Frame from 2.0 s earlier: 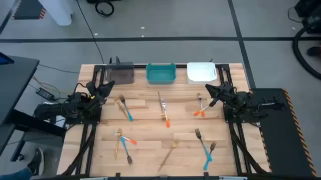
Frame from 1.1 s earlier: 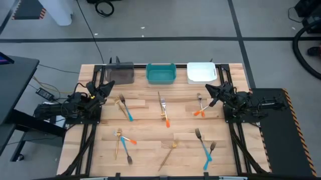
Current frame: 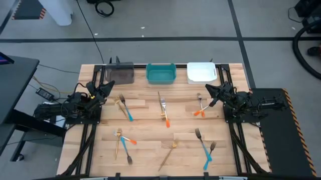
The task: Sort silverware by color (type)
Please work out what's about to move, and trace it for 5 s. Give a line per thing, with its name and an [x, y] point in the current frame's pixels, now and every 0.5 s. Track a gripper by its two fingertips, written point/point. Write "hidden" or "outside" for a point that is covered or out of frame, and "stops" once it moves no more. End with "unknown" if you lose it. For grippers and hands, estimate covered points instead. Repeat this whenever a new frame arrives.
robot's right gripper: [206, 85]/[206, 84] [206, 85]/[206, 84] [206, 85]/[206, 84] [206, 85]/[206, 84] [207, 84]/[207, 83] [206, 84]/[207, 84] [205, 86]/[207, 84] [204, 88]/[206, 85] [204, 87]/[207, 84] [205, 85]/[208, 83] [211, 79]/[214, 78]

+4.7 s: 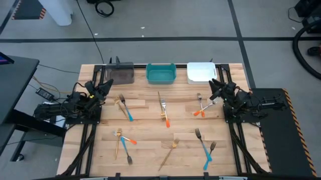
robot's left gripper: [113, 80]/[113, 80] [112, 78]/[113, 81] [106, 72]/[107, 74] [106, 66]/[108, 69] [113, 71]/[116, 74] [115, 73]/[118, 76] [113, 75]/[116, 79] [114, 80]/[117, 84] stops
robot's right gripper: [210, 80]/[213, 78] [212, 78]/[215, 77] [224, 67]/[227, 66] [221, 59]/[227, 57] [212, 60]/[217, 58] [186, 78]/[190, 75] [182, 84]/[186, 82] [193, 89]/[198, 87] [196, 95]/[201, 93] [196, 100]/[200, 99] [202, 102]/[206, 100]

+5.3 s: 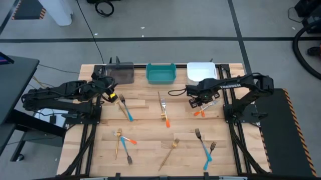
orange-handled silver fork: [201, 105] [201, 105] [202, 104] [197, 100] [197, 69] [200, 68] [200, 72] [200, 73] stops
robot's left gripper: [115, 79]/[118, 83] [115, 79]/[118, 83] [115, 79]/[118, 83] [115, 79]/[118, 83] [116, 79]/[119, 82] [119, 77]/[122, 79] [123, 78]/[127, 81] [128, 91]/[131, 92] [126, 99]/[130, 99] [124, 104]/[129, 104] [125, 108]/[128, 106]
robot's right gripper: [200, 104]/[205, 102] [199, 103]/[203, 102] [200, 102]/[200, 102] [193, 98]/[193, 98] [191, 63]/[192, 62] [198, 68]/[198, 68] [200, 67]/[201, 65] [202, 62]/[204, 60] [201, 62]/[203, 60] [199, 64]/[201, 61] [198, 65]/[200, 62]

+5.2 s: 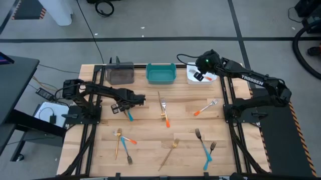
blue-handled black fork: [126, 107] [128, 107] [131, 101] [130, 83] [124, 77] [118, 71] [118, 71] [122, 75] [122, 76] [122, 76] hidden
robot's left gripper: [125, 107]/[129, 106] [127, 105]/[127, 105] [133, 102]/[134, 101] [130, 72]/[131, 72] [119, 61]/[119, 61] [117, 65]/[117, 65] [119, 71]/[119, 71] [121, 67]/[123, 69] [128, 69]/[130, 72] [139, 82]/[140, 84] [143, 92]/[144, 94]
robot's right gripper: [198, 65]/[200, 63] [199, 66]/[200, 64] [199, 66]/[200, 63] [195, 63]/[197, 61] [192, 59]/[195, 57] [192, 59]/[195, 57] [192, 59]/[195, 57] [192, 59]/[195, 57] [185, 71]/[186, 68] [181, 90]/[182, 87] [184, 105]/[185, 103]

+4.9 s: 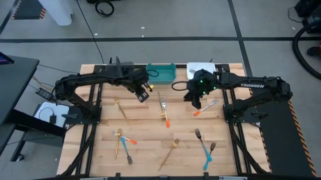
gold fork: [169, 154] [169, 154] [169, 154] [169, 154] [169, 154] [169, 154] [169, 154] [169, 154] [166, 153] [166, 156] [164, 143]
robot's left gripper: [142, 90]/[143, 92] [146, 103]/[147, 106] [152, 113]/[153, 116] [156, 113]/[157, 116] [156, 113]/[157, 116] [156, 113]/[157, 116] [156, 113]/[157, 116] [156, 113]/[157, 116] [156, 113]/[157, 116] [156, 112]/[157, 115] [155, 108]/[155, 111]
robot's right gripper: [184, 102]/[184, 99] [182, 122]/[183, 120] [183, 130]/[184, 129] [177, 138]/[178, 137] [178, 139]/[179, 138] [177, 139]/[179, 138] [177, 139]/[178, 138] [177, 139]/[179, 138] [178, 140]/[178, 140] [177, 141]/[177, 141] [176, 130]/[176, 130]

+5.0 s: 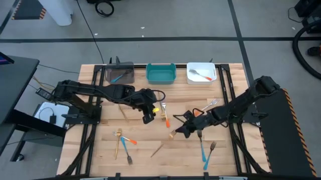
gold fork: [164, 143] [164, 130] [164, 101] [168, 72] [162, 73] stops
robot's left gripper: [155, 108]/[155, 111] [151, 103]/[152, 106] [151, 93]/[153, 95] [153, 77]/[155, 79] [152, 71]/[154, 73] [152, 71]/[154, 73] [149, 74]/[151, 76] [132, 92]/[135, 92] [129, 106]/[132, 107] [124, 129]/[127, 130] [121, 143]/[122, 146]
robot's right gripper: [176, 130]/[176, 130] [177, 118]/[177, 118] [178, 92]/[178, 92] [184, 66]/[184, 66] [176, 65]/[176, 65] [171, 66]/[172, 65] [177, 52]/[178, 51] [185, 43]/[186, 41] [184, 45]/[185, 43] [183, 47]/[184, 45] [176, 58]/[176, 56]

